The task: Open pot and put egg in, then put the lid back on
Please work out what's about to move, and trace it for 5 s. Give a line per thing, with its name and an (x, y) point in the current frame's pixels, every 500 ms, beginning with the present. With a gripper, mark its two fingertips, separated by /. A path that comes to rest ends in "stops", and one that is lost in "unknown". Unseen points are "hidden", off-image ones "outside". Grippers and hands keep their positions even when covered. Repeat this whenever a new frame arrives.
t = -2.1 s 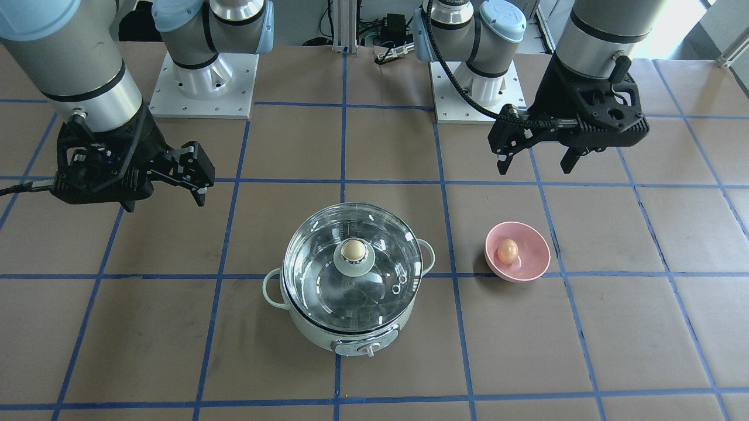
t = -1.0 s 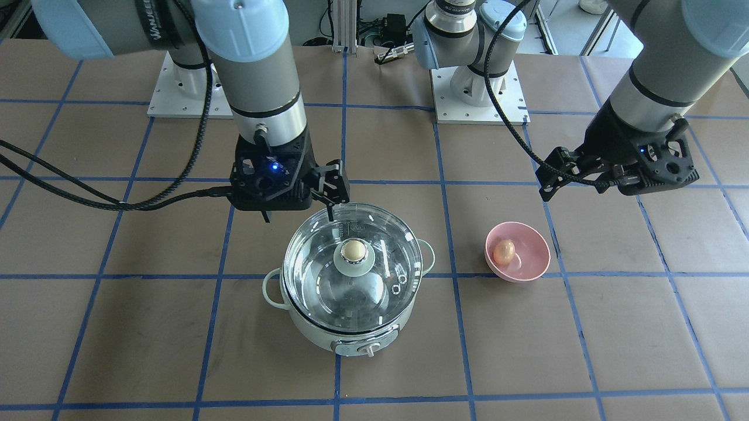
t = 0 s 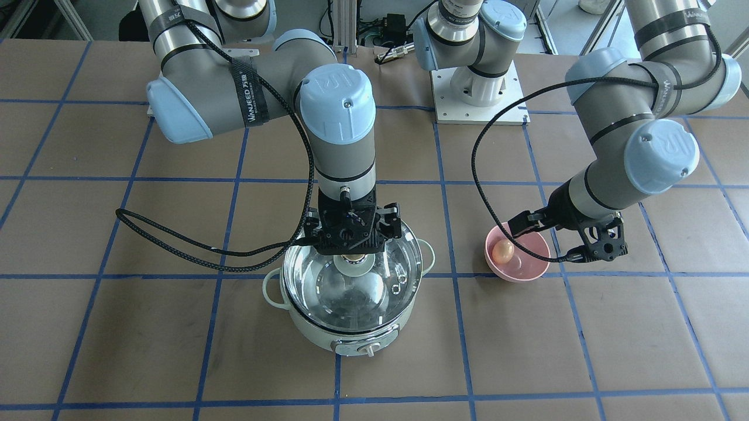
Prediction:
glass pot lid with knob: (353, 265) (353, 264) (353, 263) (302, 245) (251, 242) (200, 239) (160, 237) stops
brown egg: (503, 250) (503, 251) (502, 251) (503, 253) (506, 253) (508, 253) (511, 253) (517, 254) (508, 253) (481, 250) (454, 246)
robot's left gripper: (555, 225)/(515, 233) (546, 245)/(510, 252) (533, 243)/(502, 250) (529, 242)/(499, 248) (524, 245)/(496, 251) (520, 244)/(492, 250) (518, 249)/(497, 254) (518, 251)/(500, 255) (537, 249)/(517, 253) (534, 235)/(512, 240) (467, 240)/(443, 244)
robot's right gripper: (379, 247)/(330, 250) (373, 249)/(337, 251) (367, 242)/(339, 244) (318, 221)/(287, 225) (240, 222)/(206, 226) (182, 217)/(146, 221) (171, 216)/(135, 220) stops

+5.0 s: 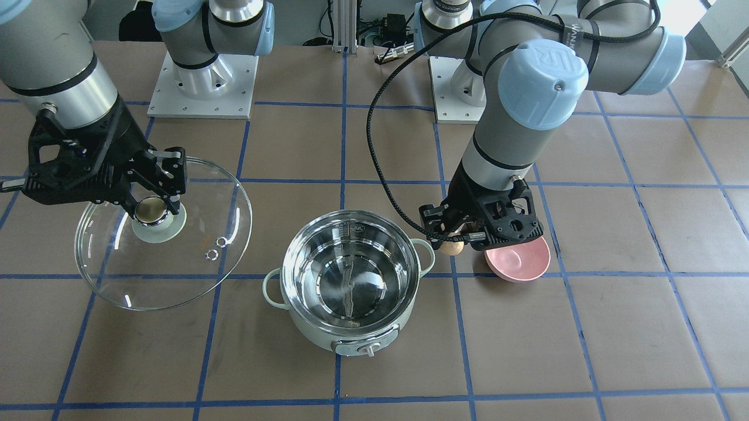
glass pot lid with knob: (164, 234) (166, 234) (167, 234) (171, 235) (174, 236) (178, 237) (178, 237) (205, 237) (243, 236) (283, 244) (323, 256)
brown egg: (452, 246) (410, 260) (369, 275) (363, 279) (356, 283) (350, 288) (346, 290) (344, 292) (342, 292) (345, 290) (350, 287)
robot's left gripper: (462, 241)/(438, 245) (405, 261)/(380, 266) (379, 274)/(355, 278) (362, 283)/(338, 288) (364, 285)/(342, 290) (366, 285)/(343, 290) (373, 280)/(330, 289) (392, 261)/(342, 266) (483, 208)/(429, 212) (523, 157)/(466, 161) (539, 154)/(482, 159)
robot's right gripper: (174, 213)/(139, 218) (176, 213)/(141, 218) (177, 214)/(142, 218) (181, 214)/(146, 219) (185, 214)/(151, 219) (187, 216)/(153, 222) (186, 217)/(152, 222) (193, 217)/(159, 222) (238, 216)/(206, 220) (325, 222)/(295, 226) (366, 239)/(339, 242)

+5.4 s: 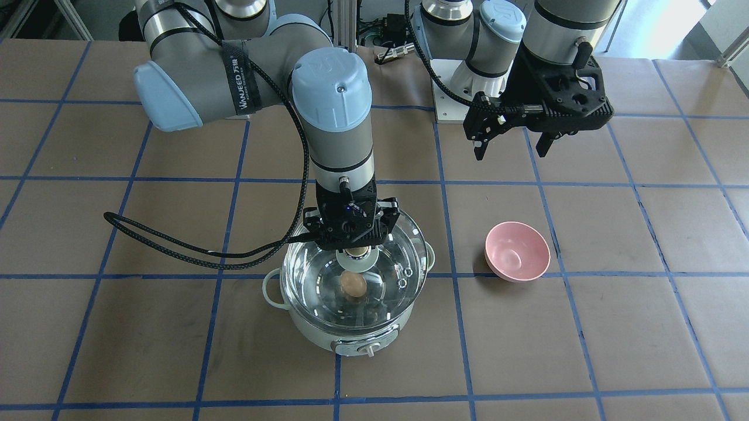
brown egg: (353, 284) (352, 285) (350, 286) (349, 287) (350, 287) (349, 289) (339, 298) (328, 306) (325, 309) stops
robot's right gripper: (369, 244)/(342, 248) (369, 247)/(341, 251) (366, 250)/(339, 253) (363, 252)/(336, 255) (365, 251)/(338, 254) (366, 255)/(339, 259) (365, 255)/(337, 258) (370, 222)/(316, 229) (301, 197)/(241, 200) (198, 196)/(132, 194) (179, 193)/(114, 190)

